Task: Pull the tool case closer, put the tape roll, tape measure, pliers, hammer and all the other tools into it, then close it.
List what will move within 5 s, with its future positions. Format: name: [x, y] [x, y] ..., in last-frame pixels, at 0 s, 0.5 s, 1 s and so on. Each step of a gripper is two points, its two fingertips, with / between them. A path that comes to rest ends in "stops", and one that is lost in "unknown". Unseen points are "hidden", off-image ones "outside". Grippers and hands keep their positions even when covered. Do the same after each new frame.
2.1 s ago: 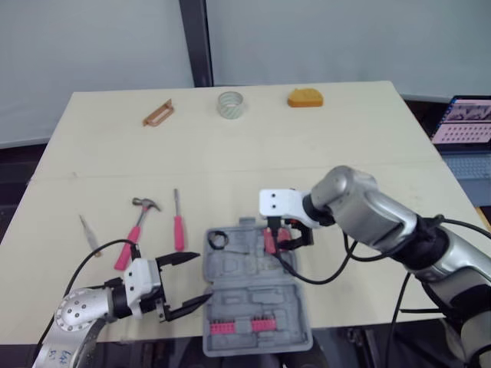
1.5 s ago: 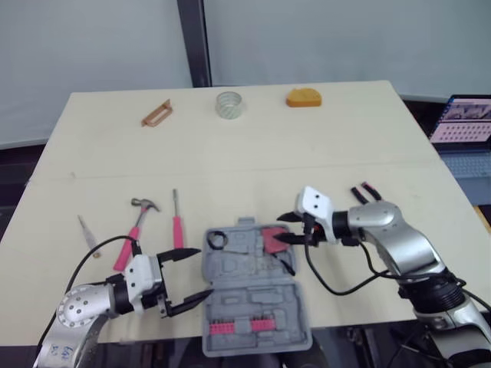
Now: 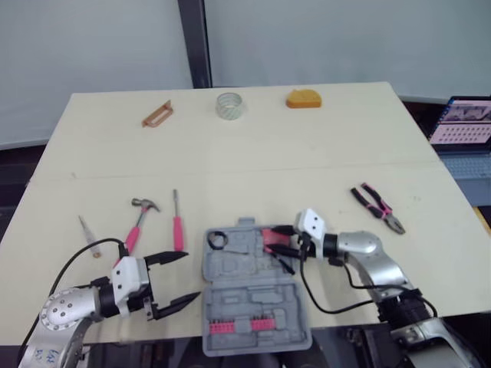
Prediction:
left gripper: [189, 253]/[201, 292] [189, 252]/[200, 291] [190, 249]/[202, 288] [188, 249]/[201, 288] [175, 262]/[189, 300] [168, 270]/[182, 308] [190, 261]/[200, 302] [211, 252]/[219, 295] [222, 248]/[229, 292] [219, 250]/[229, 294] [217, 250]/[229, 295]
right gripper: [270, 229]/[265, 245] [271, 230]/[265, 247] [270, 230]/[265, 247] [277, 235]/[271, 253] [315, 259]/[305, 286] [348, 275]/[335, 306] [368, 253]/[352, 275] [387, 231]/[370, 245] [398, 218]/[381, 226] [397, 217]/[381, 226] [394, 216]/[381, 225]

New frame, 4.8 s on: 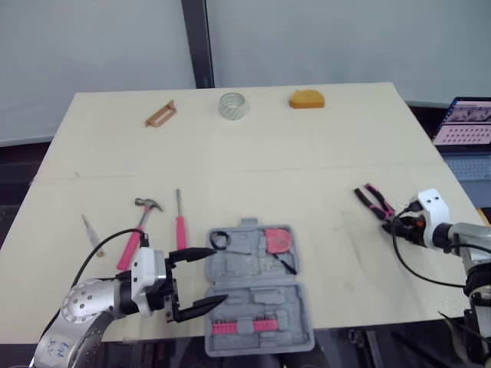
pink and black pliers: [381, 209] [380, 209] [378, 214] [320, 230] [262, 245] [248, 256] [241, 261] [238, 262] stops
left gripper: [217, 251]/[229, 296] [217, 249]/[229, 294] [213, 248]/[226, 291] [189, 256]/[203, 297] [166, 264]/[181, 303] [166, 266]/[182, 304] [169, 265]/[185, 303] [170, 267]/[186, 305] [174, 264]/[192, 301] [177, 260]/[195, 297] [174, 263]/[191, 301]
right gripper: [396, 217]/[381, 226] [391, 215]/[380, 223] [390, 222]/[383, 227] [338, 232]/[333, 238] [285, 241]/[283, 250] [271, 254]/[270, 260] [264, 259]/[263, 265] [261, 260]/[261, 266] [259, 253]/[256, 269] [246, 252]/[245, 258] [241, 253]/[241, 256]

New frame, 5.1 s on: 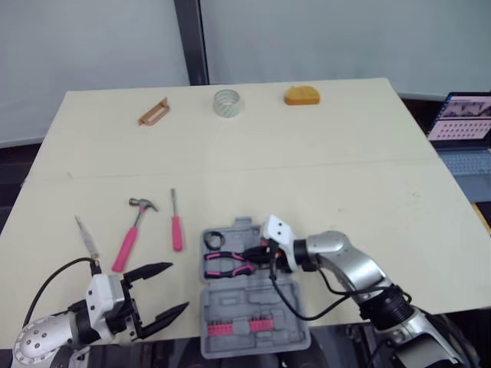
left gripper: [173, 264]/[189, 302] [172, 265]/[188, 304] [172, 265]/[188, 304] [172, 265]/[189, 304] [173, 264]/[190, 302] [169, 264]/[187, 300] [161, 270]/[178, 302] [157, 279]/[171, 307] [183, 287]/[183, 289] [201, 286]/[201, 288] [208, 284]/[208, 286]
right gripper: [240, 254]/[240, 256] [241, 254]/[241, 256] [240, 256]/[240, 258] [238, 259]/[238, 261] [243, 254]/[243, 256] [276, 250]/[275, 256] [322, 259]/[320, 272] [336, 264]/[332, 282] [317, 273]/[317, 275] [308, 279]/[308, 281] [297, 278]/[297, 280]

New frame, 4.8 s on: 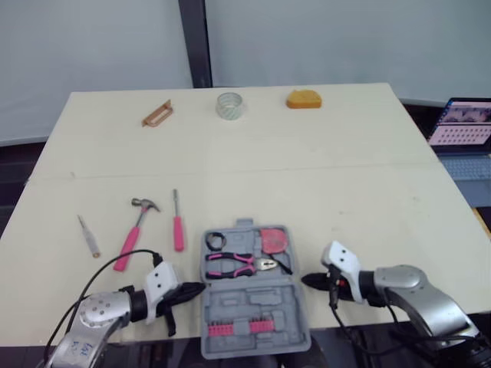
pink tape measure: [274, 241] [275, 240] [275, 235] [277, 230] [276, 225] [275, 220] [275, 217] stops
pink and black pliers: [239, 265] [241, 265] [241, 260] [243, 255] [243, 250] [244, 244] [244, 239] stops
grey tool case: [254, 291] [255, 290] [256, 284] [257, 278] [258, 272] [258, 266] [256, 260] [255, 257] stops
left gripper: [206, 284]/[206, 287] [213, 283]/[213, 284] [213, 278]/[213, 280] [215, 273]/[215, 274] [216, 267]/[216, 269] [217, 261]/[217, 263] [217, 255]/[217, 257] [215, 252]/[215, 254] [208, 253]/[208, 255] [202, 255]/[202, 256] [174, 262]/[183, 272]
right gripper: [301, 278]/[301, 281] [291, 278]/[291, 279] [290, 273]/[290, 274] [291, 268]/[291, 269] [291, 260]/[291, 262] [291, 255]/[291, 256] [290, 251]/[290, 252] [292, 248]/[292, 250] [300, 247]/[300, 249] [308, 247]/[308, 248] [319, 254]/[316, 265]

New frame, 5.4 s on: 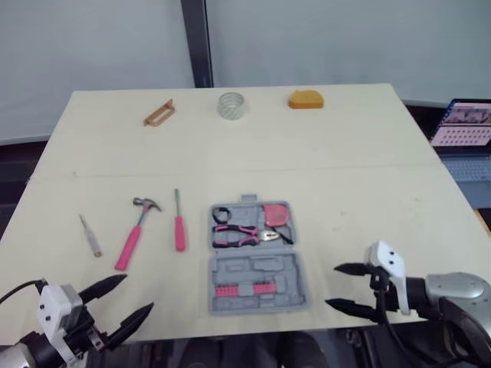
clear tester screwdriver: [90, 236] [90, 236] [91, 235] [91, 235] [90, 235] [90, 234] [91, 233] [101, 234] [147, 241] [193, 248] [213, 251]
left gripper: [127, 274]/[153, 303] [131, 291]/[156, 317] [101, 271]/[133, 274] [88, 259]/[119, 256] [75, 246]/[106, 238] [81, 243]/[103, 237] [86, 240]/[100, 235] [101, 238]/[107, 236] [152, 241]/[158, 244] [204, 245]/[208, 252] [220, 248]/[223, 255]
right gripper: [333, 268]/[325, 301] [328, 261]/[318, 294] [321, 241]/[311, 279] [324, 235]/[313, 273] [327, 230]/[315, 266] [327, 230]/[314, 266] [327, 230]/[314, 265] [327, 231]/[314, 267] [328, 236]/[318, 274] [329, 241]/[321, 282] [329, 241]/[321, 281]

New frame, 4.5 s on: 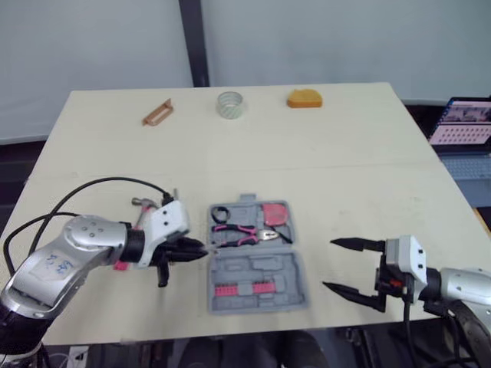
clear tester screwdriver: [193, 248] [213, 251] [232, 254] [246, 257] [251, 258] [253, 259] stops
left gripper: [204, 245]/[208, 252] [220, 248]/[223, 255] [235, 250]/[237, 257] [246, 253]/[248, 260] [249, 255]/[250, 261] [250, 253]/[250, 261] [255, 248]/[251, 262] [260, 242]/[252, 262] [255, 247]/[252, 258] [252, 252]/[252, 255] [252, 256]/[252, 259]

